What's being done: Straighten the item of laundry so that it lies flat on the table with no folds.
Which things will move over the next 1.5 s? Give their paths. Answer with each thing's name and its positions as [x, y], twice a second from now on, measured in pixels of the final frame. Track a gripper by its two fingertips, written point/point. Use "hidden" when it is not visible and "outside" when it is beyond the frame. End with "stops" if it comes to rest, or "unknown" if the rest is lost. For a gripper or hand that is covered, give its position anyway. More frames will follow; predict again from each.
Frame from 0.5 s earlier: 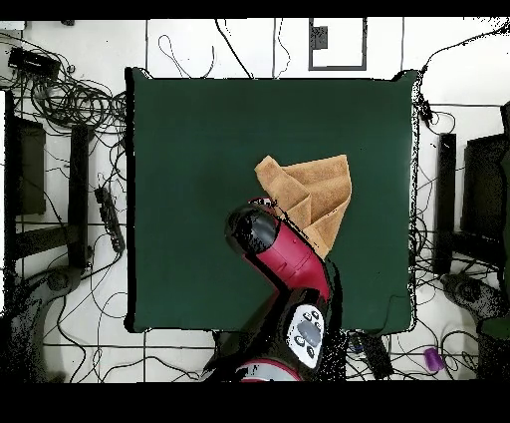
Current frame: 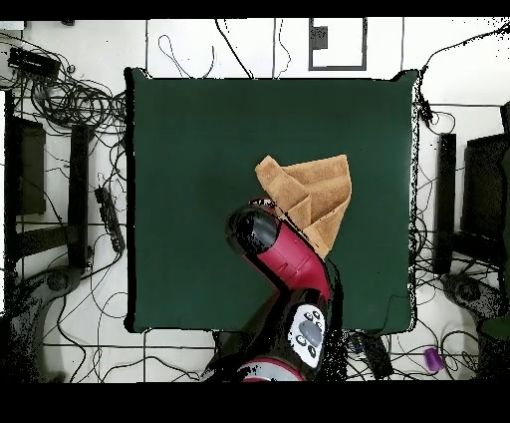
gripper: [269, 209]/[271, 224] [283, 209]/[285, 225] [294, 218]/[296, 233] [290, 216]/[292, 231]

